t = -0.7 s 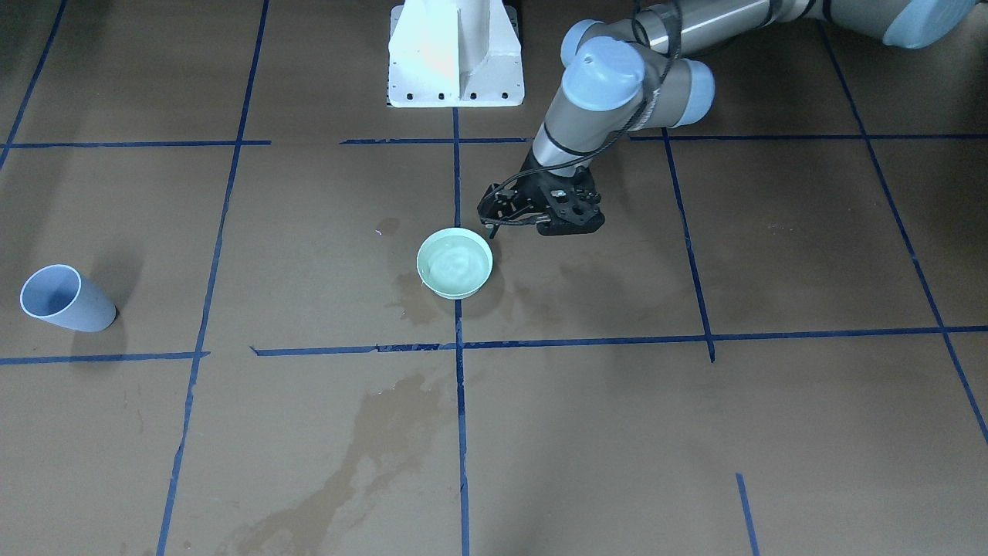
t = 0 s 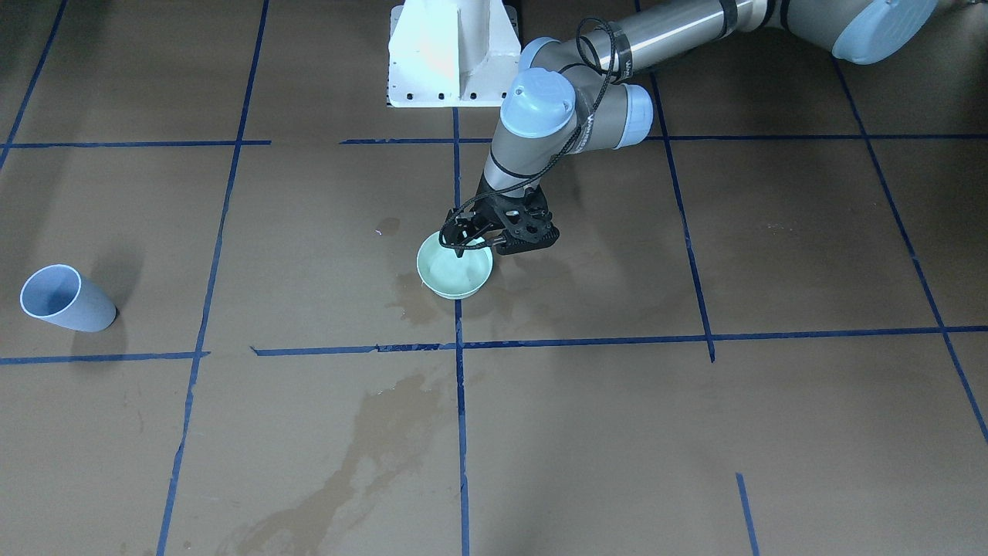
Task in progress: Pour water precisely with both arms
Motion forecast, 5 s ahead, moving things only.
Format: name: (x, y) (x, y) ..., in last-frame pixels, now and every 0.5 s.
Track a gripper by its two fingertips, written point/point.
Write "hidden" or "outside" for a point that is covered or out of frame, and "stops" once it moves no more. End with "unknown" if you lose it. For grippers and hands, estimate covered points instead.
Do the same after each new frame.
pale green bowl of water: (455, 263) (454, 262) (452, 261) (504, 257) (556, 253) (623, 247) (724, 235) (802, 228) (831, 233) (850, 239) (849, 250)
robot's left gripper: (506, 243)/(458, 252) (487, 253)/(477, 255) (483, 254)/(482, 254) (489, 256)/(488, 256) (547, 249)/(545, 249) (658, 248)/(657, 248) (762, 243)/(760, 243) (843, 229)/(842, 229) (874, 235)/(873, 234) (876, 241)/(875, 241) (872, 251)/(870, 251)

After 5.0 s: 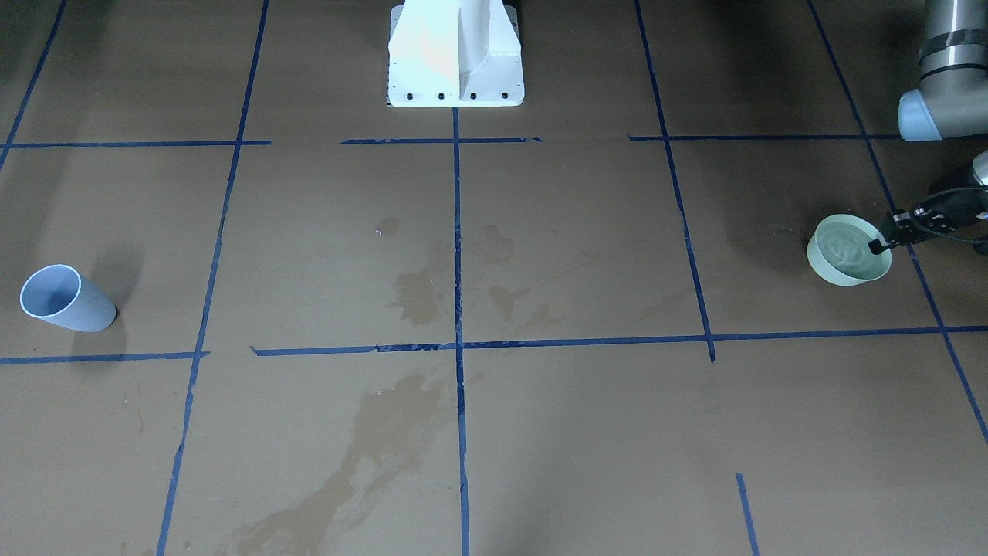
pale green bowl of water: (849, 250) (832, 253) (820, 253) (813, 253) stops
robot's left gripper: (871, 251)/(870, 251) (856, 255)/(855, 255) (842, 255)/(841, 255) (834, 255)/(833, 255) (838, 257)/(824, 256) (860, 257)/(819, 253) (915, 264)/(869, 255) outside/(966, 237) outside outside outside

